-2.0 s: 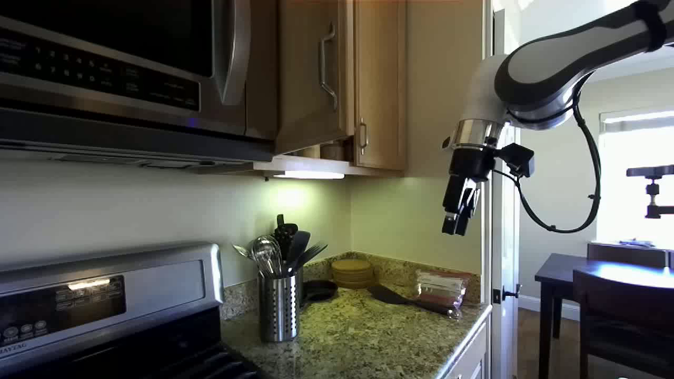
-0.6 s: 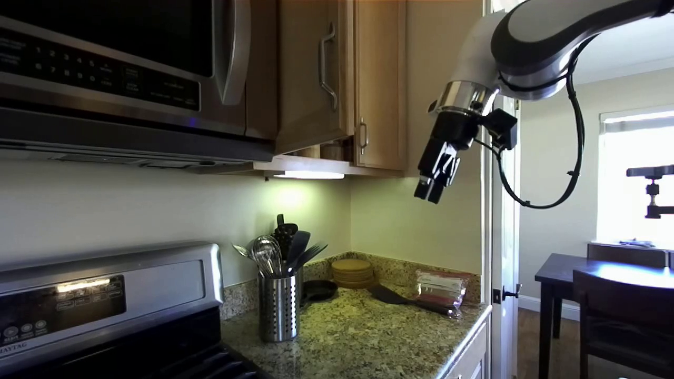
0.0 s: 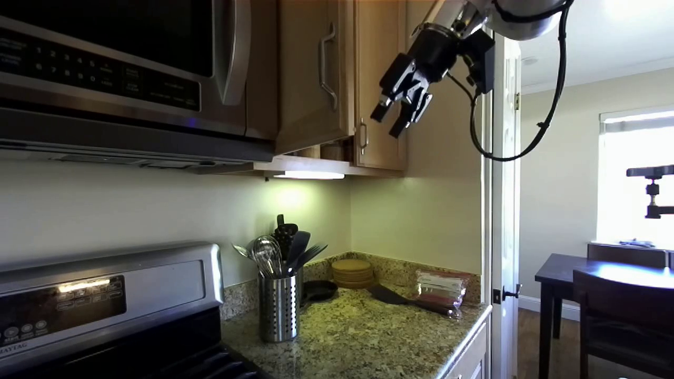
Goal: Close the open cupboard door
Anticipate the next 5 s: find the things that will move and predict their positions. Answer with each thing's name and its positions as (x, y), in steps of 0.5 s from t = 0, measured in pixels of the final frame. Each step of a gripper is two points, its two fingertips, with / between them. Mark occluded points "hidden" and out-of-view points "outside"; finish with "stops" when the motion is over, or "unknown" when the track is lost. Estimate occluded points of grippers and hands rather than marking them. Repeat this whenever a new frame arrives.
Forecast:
wooden cupboard door: (315, 72) (315, 72) (315, 72) (315, 72) (315, 72) (315, 72) (321, 73) (333, 74) (339, 75) (342, 76) (345, 77)
gripper: (392, 135)/(375, 120) (378, 88)/(364, 64) (373, 69)/(366, 33) (367, 57)/(361, 16) (356, 43)/outside (350, 42)/(335, 2) (354, 52)/(337, 22) (374, 54)/(355, 32) (409, 71)/(387, 64) (411, 101)/(388, 100) (413, 101)/(389, 103)

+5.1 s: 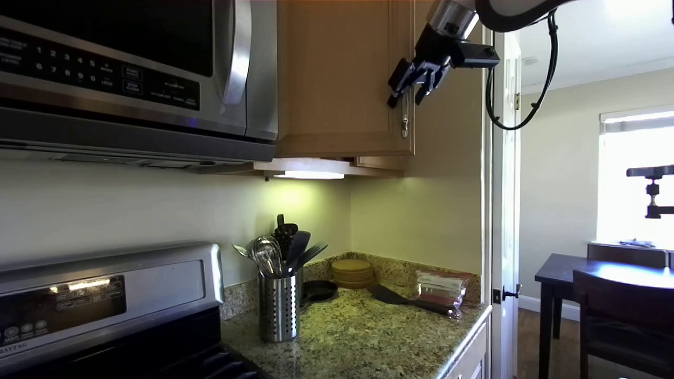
wooden cupboard door: (345, 77) (346, 77) (346, 77) (347, 77) (347, 77) (347, 77) (345, 78) (339, 78) (332, 79) stops
gripper: (415, 102)/(391, 105) (422, 127)/(400, 132) (457, 97)/(440, 92) (423, 76)/(406, 57) (363, 88)/(344, 72) (351, 96)/(342, 93) (351, 117)/(351, 117) (366, 130)/(365, 130) (368, 137)/(364, 138) (396, 165)/(380, 167) (458, 179)/(436, 182)

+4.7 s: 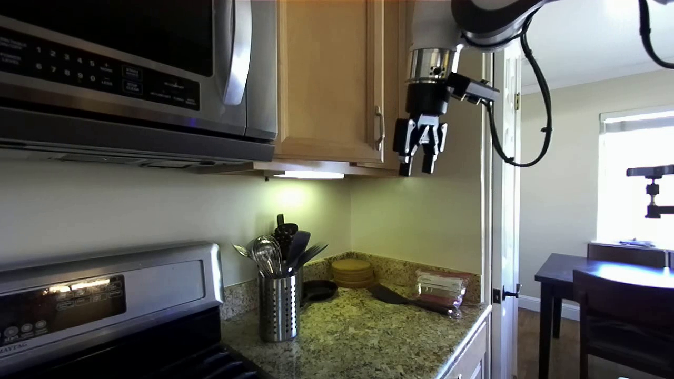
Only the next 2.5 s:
gripper: (425, 173)/(404, 176) (480, 187)/(459, 190) (503, 193)/(482, 195) stops

